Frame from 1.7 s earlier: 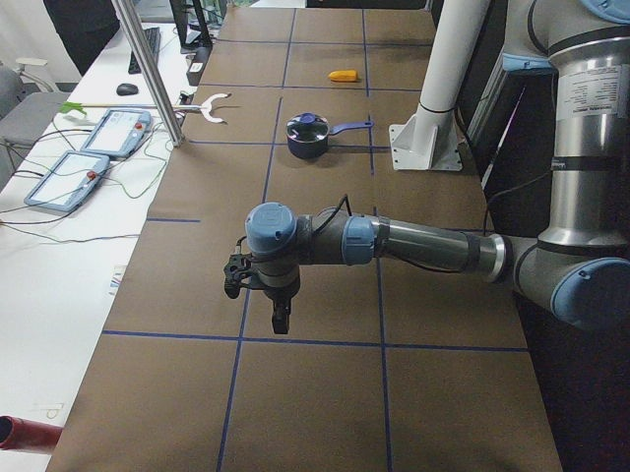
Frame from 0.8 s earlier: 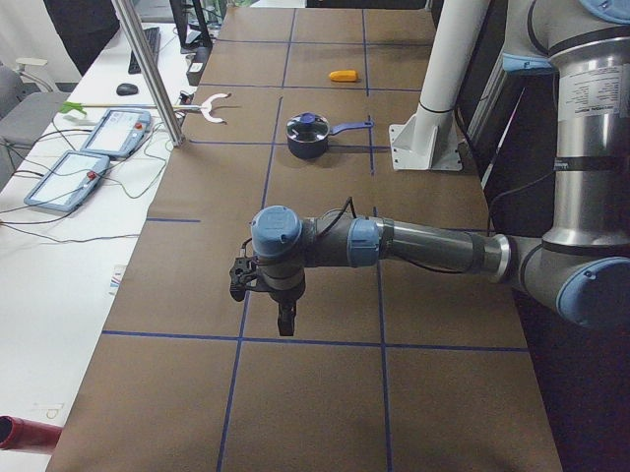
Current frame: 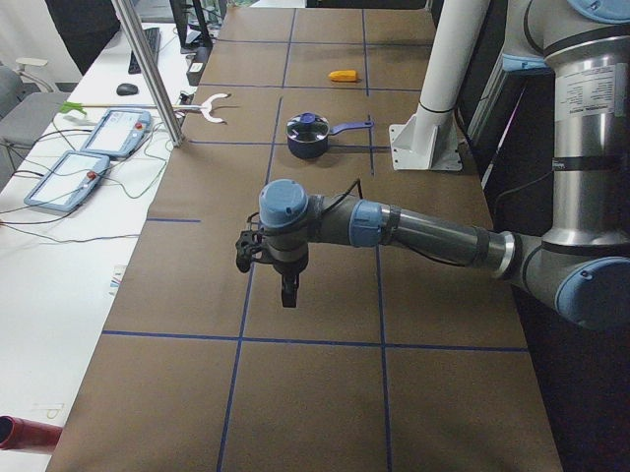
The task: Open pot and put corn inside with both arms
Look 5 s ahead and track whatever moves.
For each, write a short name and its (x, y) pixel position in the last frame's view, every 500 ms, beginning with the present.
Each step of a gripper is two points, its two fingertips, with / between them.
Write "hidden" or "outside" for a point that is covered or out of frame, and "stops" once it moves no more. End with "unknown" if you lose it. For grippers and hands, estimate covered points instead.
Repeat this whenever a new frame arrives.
robot's left gripper: (292, 303)/(295, 269) (301, 212)/(304, 185) (322, 158)/(322, 137) (321, 136)/(321, 119) (308, 121)/(308, 106) (306, 116)/(306, 103) (302, 122)/(303, 109) (303, 128)/(304, 115) (305, 130)/(306, 118) (308, 125)/(309, 116) (305, 107)/(306, 97)

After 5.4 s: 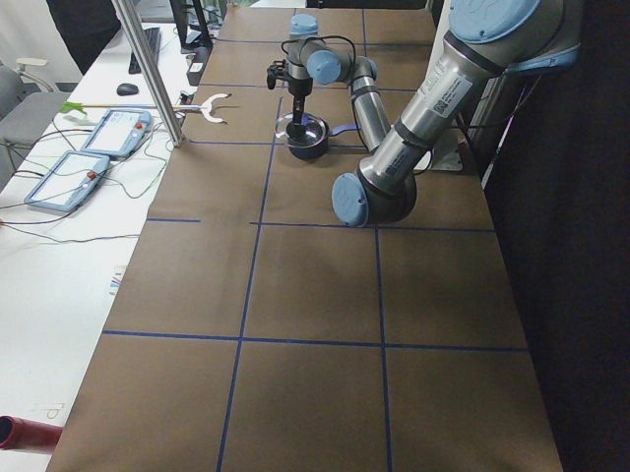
glass lid with blue knob: (297, 129) (303, 154) (310, 179) (311, 189) (312, 193) stops
robot's left gripper: (298, 128)/(299, 117) (302, 169)/(305, 157) (308, 185)/(309, 173) (308, 193)/(309, 180) (308, 195)/(310, 182) (302, 186)/(304, 167) (295, 198)/(295, 176) (292, 214)/(294, 191) (289, 233)/(293, 209) (289, 240)/(293, 215) (292, 242)/(295, 217)
robot's right gripper: (322, 9)/(321, 4) (323, 12)/(322, 7) (323, 13)/(322, 8) (323, 14)/(322, 9) (324, 16)/(322, 11) (320, 26)/(320, 21) (325, 51)/(327, 44) (336, 71)/(338, 62) (343, 77)/(344, 67) (345, 80)/(345, 72) (345, 81)/(345, 77)

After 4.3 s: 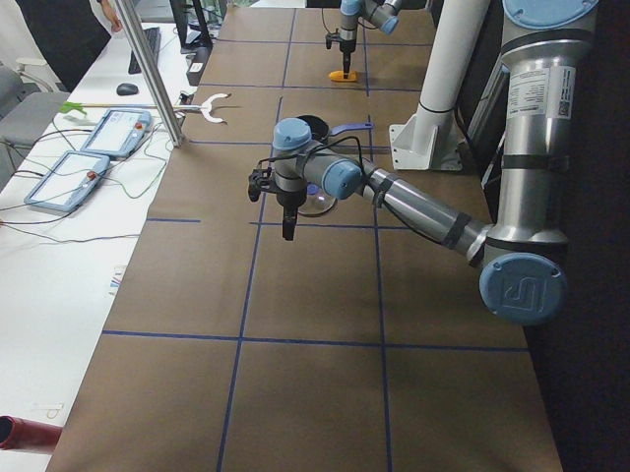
yellow corn cob: (343, 76) (341, 76) (339, 77) (334, 87) (326, 107) (319, 118) (313, 122) (311, 131) (309, 136) stops
robot's left gripper: (289, 239)/(293, 214) (291, 242)/(295, 217) (291, 244)/(295, 218) (292, 260)/(299, 233) (295, 264)/(302, 236) (296, 264)/(303, 235) (297, 263)/(304, 235) (301, 263)/(307, 234) (301, 264)/(307, 236) (302, 277)/(310, 248) (304, 309)/(314, 276)
robot's right gripper: (344, 79)/(345, 70) (345, 81)/(345, 76) (344, 79)/(344, 75) (334, 91)/(335, 88) (325, 110)/(327, 106) (316, 123)/(318, 119) (310, 124)/(313, 120) (307, 127)/(310, 122) (302, 116)/(309, 107) (297, 71)/(302, 64) (308, 31)/(307, 24)

